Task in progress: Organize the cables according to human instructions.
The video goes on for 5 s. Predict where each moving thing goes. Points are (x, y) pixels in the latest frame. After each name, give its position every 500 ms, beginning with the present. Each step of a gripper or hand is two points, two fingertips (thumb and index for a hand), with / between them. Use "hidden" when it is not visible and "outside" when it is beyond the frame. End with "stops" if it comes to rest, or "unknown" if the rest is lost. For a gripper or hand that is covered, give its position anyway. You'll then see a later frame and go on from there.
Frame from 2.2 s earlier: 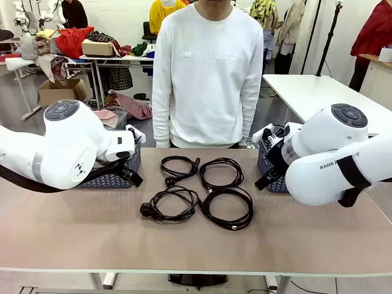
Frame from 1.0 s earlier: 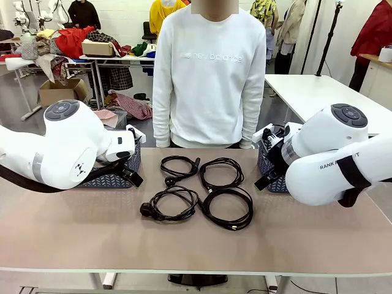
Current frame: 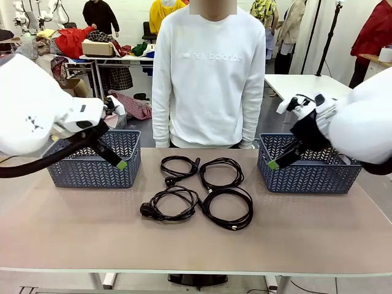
hand on the left: outside outside outside outside (167, 145)/(164, 150) (139, 115)/(135, 123) (112, 131)/(101, 141) (114, 132)/(103, 142) (114, 132)/(103, 143) (111, 136)/(101, 150) (110, 136)/(101, 150)
robot's left gripper: (123, 167)/(110, 152) (117, 159)/(107, 145) (114, 159)/(106, 146) (115, 159)/(106, 145) (115, 159)/(106, 145) (115, 159)/(107, 145) (115, 159)/(107, 145) (116, 159)/(107, 146) (124, 167)/(117, 151) (150, 186)/(148, 166) (158, 197)/(158, 177)
robot's right gripper: (284, 152)/(270, 166) (296, 148)/(284, 161) (298, 150)/(288, 162) stops

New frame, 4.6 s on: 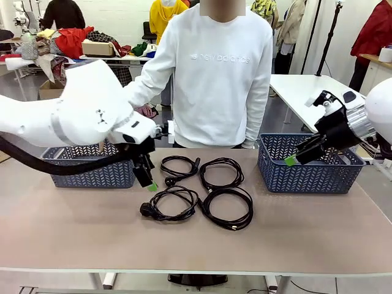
coiled black power cable: (170, 204) (170, 204) (170, 204) (170, 204) (170, 204) (170, 204) (170, 204) (169, 204) (169, 203) (168, 203) (165, 171)
hand on the left: (111, 137)/(101, 151) (110, 136)/(101, 149) (110, 135)/(101, 148) (109, 133)/(100, 146) (109, 131)/(100, 145) (110, 131)/(101, 145) (112, 131)/(102, 144) (113, 130)/(104, 143) (114, 129)/(105, 142) (115, 129)/(105, 142) outside
robot's left gripper: (154, 189)/(152, 168) (158, 198)/(158, 177) (158, 198)/(158, 177) (163, 212)/(165, 191) (169, 222)/(172, 201) (170, 227)/(172, 207) (169, 226)/(172, 206) (171, 224)/(172, 213) (172, 220)/(172, 219) (172, 218)/(172, 214) (167, 183)/(167, 180)

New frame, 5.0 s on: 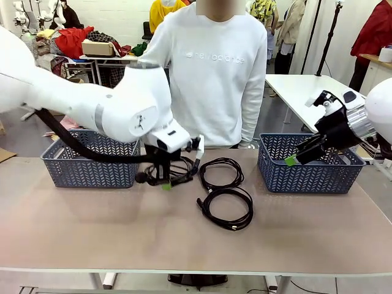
coiled black power cable: (165, 171) (146, 136) (138, 130) (138, 131) (128, 131) (112, 130) (102, 135) (101, 149) (101, 164) stops
robot's left gripper: (167, 183)/(167, 180) (151, 149)/(151, 146) (143, 142)/(143, 139) (146, 144)/(146, 141) (129, 137)/(129, 134) (109, 138)/(109, 135) (105, 145)/(106, 142) (105, 150)/(105, 148) (104, 153)/(105, 143) (104, 154)/(105, 139) (104, 154)/(105, 139)

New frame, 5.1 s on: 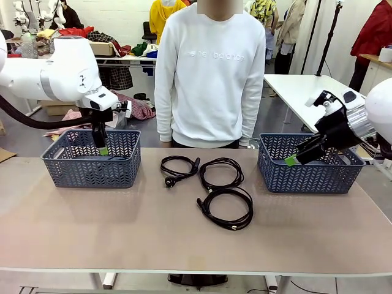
hand on the left: (170, 153)/(167, 159) (171, 153)/(167, 159) (171, 153)/(167, 159) (171, 154)/(167, 160) (170, 154)/(167, 160) (169, 154)/(165, 160) (167, 155)/(163, 161) (164, 156)/(160, 162) (163, 156)/(159, 162) (164, 155)/(160, 161) (166, 155)/(163, 161)
hand on the right: outside outside outside outside outside (236, 156)/(240, 162) (251, 141)/(258, 148) (283, 113)/(296, 128) (283, 119)/(297, 134) (285, 122)/(298, 137) (286, 122)/(299, 138)
robot's left gripper: (104, 154)/(105, 139) (105, 154)/(106, 139) (125, 150)/(123, 136) (139, 164)/(138, 149) (143, 171)/(143, 154) stops
robot's right gripper: (299, 150)/(288, 162) (299, 150)/(288, 162) (299, 150)/(288, 162) (299, 150)/(288, 162) (299, 150)/(288, 162) (299, 150)/(288, 162) (299, 150)/(288, 162) (299, 150)/(288, 162) (299, 150)/(288, 162) (298, 150)/(287, 162) (281, 163)/(268, 176)

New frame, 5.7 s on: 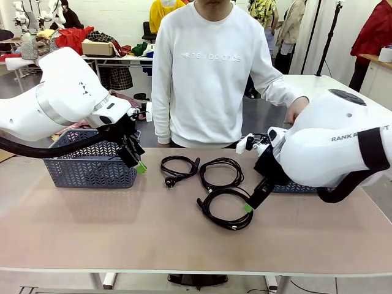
coiled black HDMI cable: (225, 209) (225, 209) (225, 209) (225, 209) (225, 209) (225, 209) (225, 209) (225, 209) (225, 209) (217, 209) (217, 198)
hand on the right: (288, 123)/(300, 138) (289, 123)/(300, 138) (289, 123)/(301, 138) outside (291, 123)/(303, 138) (289, 123)/(302, 138) (289, 123)/(301, 138) (289, 121)/(301, 136) (289, 120)/(301, 135) (287, 118)/(298, 132) (276, 113)/(275, 117)
robot's right gripper: (261, 193)/(247, 209) (260, 193)/(246, 210) (258, 194)/(244, 211) (235, 197)/(222, 213) (230, 207)/(217, 224) (223, 212)/(210, 228) (223, 211)/(209, 228) (219, 217)/(209, 229) (214, 220)/(211, 224) (212, 224)/(210, 226) (213, 214)/(212, 217)

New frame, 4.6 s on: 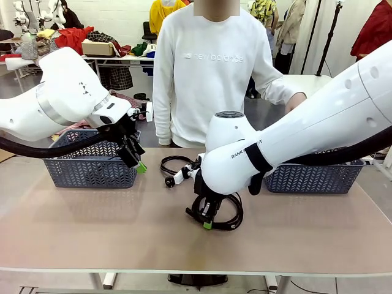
coiled black HDMI cable: (215, 209) (222, 191) (245, 158) (267, 140) (272, 137) (277, 135) (287, 135) (300, 136) (302, 147) (302, 161) (301, 172)
hand on the right: (287, 117)/(298, 132) (276, 113)/(275, 117) outside outside outside outside outside outside outside outside outside
robot's right gripper: (210, 225)/(209, 228) (216, 207)/(215, 210) (248, 175)/(248, 178) (270, 156)/(271, 159) (269, 156)/(269, 159) (274, 154)/(274, 156) (296, 145)/(297, 148) (307, 149)/(308, 151) (306, 152)/(307, 154) (304, 153)/(306, 156) (304, 145)/(308, 157)

